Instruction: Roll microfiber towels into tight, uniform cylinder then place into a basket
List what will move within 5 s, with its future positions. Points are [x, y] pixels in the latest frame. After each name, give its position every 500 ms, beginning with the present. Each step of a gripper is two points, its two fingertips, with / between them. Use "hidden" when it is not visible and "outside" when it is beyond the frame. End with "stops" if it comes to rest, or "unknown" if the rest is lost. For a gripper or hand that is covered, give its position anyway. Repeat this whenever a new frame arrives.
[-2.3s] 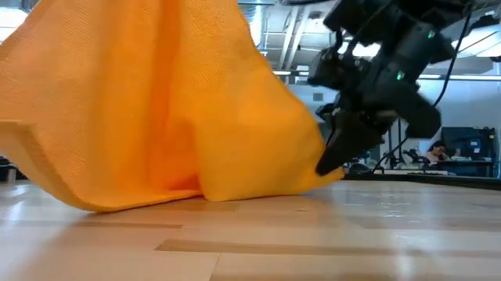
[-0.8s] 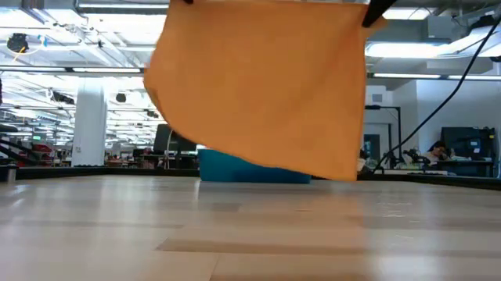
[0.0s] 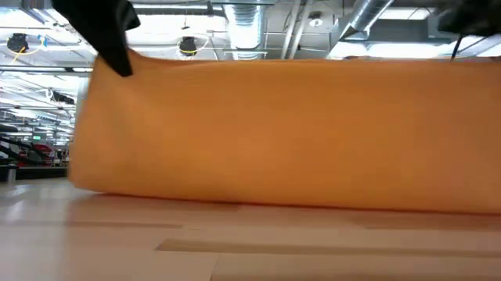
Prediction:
orange microfiber towel: [294, 144] [282, 140] [277, 154] [259, 160] [237, 165] [246, 162] [263, 157] [256, 164] [253, 171] [254, 170] [254, 175]
robot's left gripper: [127, 76]/[127, 76] [72, 45]/[72, 45] [116, 78]/[116, 78] [115, 83]/[115, 83] [109, 108]/[109, 108] [110, 121]/[110, 121] [84, 92]/[84, 92] [101, 120]/[101, 120] [101, 128]/[101, 128] [92, 124]/[92, 124] [98, 136]/[98, 136]
robot's right gripper: outside outside [467, 140]/[465, 140] [403, 143]/[402, 142] [379, 152]/[378, 151] [397, 149]/[396, 149] [432, 98]/[431, 99] [393, 152]/[392, 152] [402, 146]/[401, 145] [411, 149]/[410, 149] [403, 167]/[402, 167]

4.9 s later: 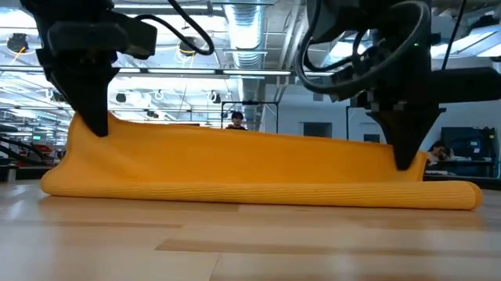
orange microfiber towel: [252, 174] [260, 178] [268, 181] [276, 185] [275, 187] stops
robot's left gripper: [96, 135]/[96, 135] [106, 138]/[106, 138] [118, 135]/[120, 136] [131, 137]/[134, 140] [127, 137]/[128, 139] [140, 144]/[141, 147] [129, 138]/[130, 141] [142, 150]/[146, 154] [143, 167]/[147, 173] [137, 178]/[141, 184] [139, 179]/[140, 180]
robot's right gripper: [406, 169]/[406, 169] [404, 170]/[403, 170] [402, 170]/[401, 170] [402, 171]/[399, 170] [435, 164]/[421, 159] [447, 150]/[431, 148] [355, 66]/[348, 71] [360, 83]/[350, 86] [356, 84]/[347, 87] stops

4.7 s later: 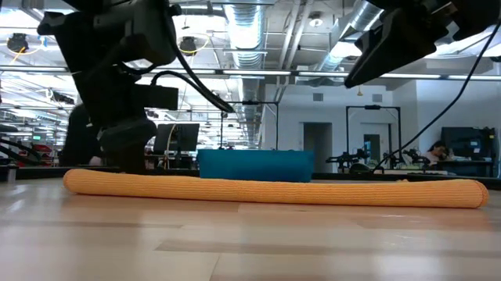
robot's left gripper: [138, 178]/[141, 184] [146, 173]/[146, 173] [148, 165]/[149, 165] [147, 164]/[149, 167] [138, 161]/[140, 167] [141, 167]/[143, 172] [150, 165]/[151, 165] [168, 148]/[168, 148] [173, 124]/[173, 124] [165, 153]/[165, 153] [165, 156]/[165, 156]
robot's right gripper: [355, 83]/[347, 86] [355, 83]/[347, 86] [355, 82]/[347, 86] [354, 82]/[346, 85] [354, 82]/[346, 85] [354, 81]/[346, 85] [354, 81]/[346, 85] [354, 82]/[346, 85] [354, 82]/[346, 85] [373, 100]/[366, 103] [409, 151]/[406, 149]

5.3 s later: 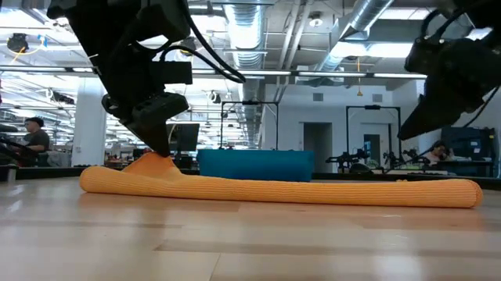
orange microfiber towel: [276, 188] [276, 188] [276, 188] [276, 188] [276, 188] [280, 188] [290, 188] [288, 185] [286, 183] [287, 185] [290, 187]
robot's left gripper: [165, 156]/[165, 156] [163, 158]/[163, 158] [163, 158]/[163, 158] [163, 158]/[163, 158] [163, 158]/[163, 158] [163, 158]/[163, 158] [166, 154]/[166, 154] [170, 150]/[170, 150] [173, 149]/[173, 149] [171, 149]/[174, 150] [167, 143]/[176, 148]
robot's right gripper: [401, 134]/[400, 138] [404, 146]/[406, 154] [407, 174]/[410, 181] [402, 189]/[406, 194] [404, 188]/[405, 190] [401, 182]/[401, 183] [413, 161]/[413, 161] [411, 162]/[411, 162] [408, 175]/[408, 175] stops

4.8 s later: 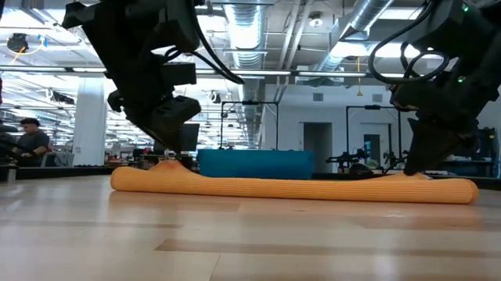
orange microfiber towel: [290, 187] [290, 187] [291, 188] [277, 188] [257, 186] [257, 186] [265, 188] [274, 194] [275, 195] [263, 202] [244, 212]
robot's left gripper: [168, 147]/[176, 152] [179, 133]/[189, 137] [229, 165]/[238, 166] [209, 190]/[216, 195] [243, 134]/[254, 137] [279, 160]/[292, 161] [287, 197]/[290, 202] [262, 146]/[258, 156] [315, 160]/[322, 165] [311, 210]/[306, 227] [205, 166]/[185, 174]
robot's right gripper: [408, 174]/[409, 175] [411, 173]/[415, 176] [408, 138]/[410, 143] [405, 153]/[409, 157] [402, 156]/[406, 159] [399, 153]/[403, 157] stops

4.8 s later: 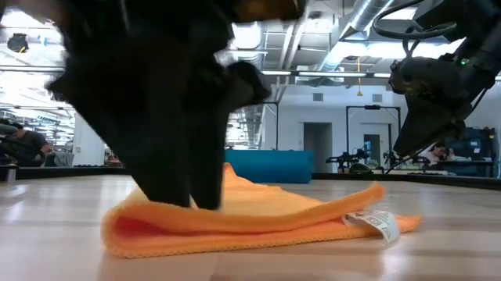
orange microfiber towel: [244, 212] [244, 212] [244, 212] [250, 214] [259, 216] [268, 219] [274, 214] stops
robot's left gripper: [219, 209]/[194, 217] [192, 143]/[180, 151] [223, 138]/[222, 139] [238, 172]/[238, 172] [246, 196]/[246, 196] [278, 193]/[278, 193] [290, 116]/[290, 116] outside outside outside [165, 12]/outside
robot's right gripper: [396, 151]/[400, 155] [396, 151]/[400, 155] [394, 150]/[398, 154] [393, 149]/[397, 153] [392, 149]/[396, 153] [392, 149]/[396, 153] [387, 140]/[389, 145] [395, 34]/[387, 50] outside outside [462, 7]/[418, 26]

